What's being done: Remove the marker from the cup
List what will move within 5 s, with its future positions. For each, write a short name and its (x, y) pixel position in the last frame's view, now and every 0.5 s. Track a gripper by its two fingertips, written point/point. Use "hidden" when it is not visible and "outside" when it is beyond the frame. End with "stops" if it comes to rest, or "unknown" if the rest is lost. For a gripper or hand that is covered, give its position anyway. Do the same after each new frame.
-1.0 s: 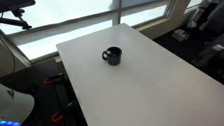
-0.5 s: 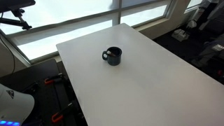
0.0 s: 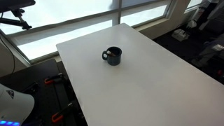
gripper: outside (118, 17)/(108, 3) (119, 28)/(108, 16) (120, 31)/(111, 19) (120, 42)/(112, 30) (120, 45)/(113, 35) (118, 48)/(112, 40) (116, 51)/(112, 44) (115, 53)/(111, 46) (113, 54)/(109, 48) (112, 54)/(110, 48)

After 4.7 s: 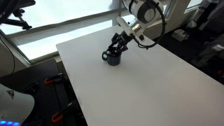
orange-capped marker: (113, 55) (113, 55) (113, 55) (113, 55) (111, 55) (115, 52) (124, 47) (133, 56) (138, 69) (139, 72) (138, 75)
gripper: (112, 54)/(109, 48) (113, 54)/(110, 49) (114, 56)/(111, 51) (110, 55)/(108, 52) (108, 55)/(107, 53) (111, 52)/(110, 50) (116, 40)/(115, 38) (129, 56)/(128, 54) (131, 71)/(131, 69) (132, 71)/(132, 68) (133, 71)/(133, 71)

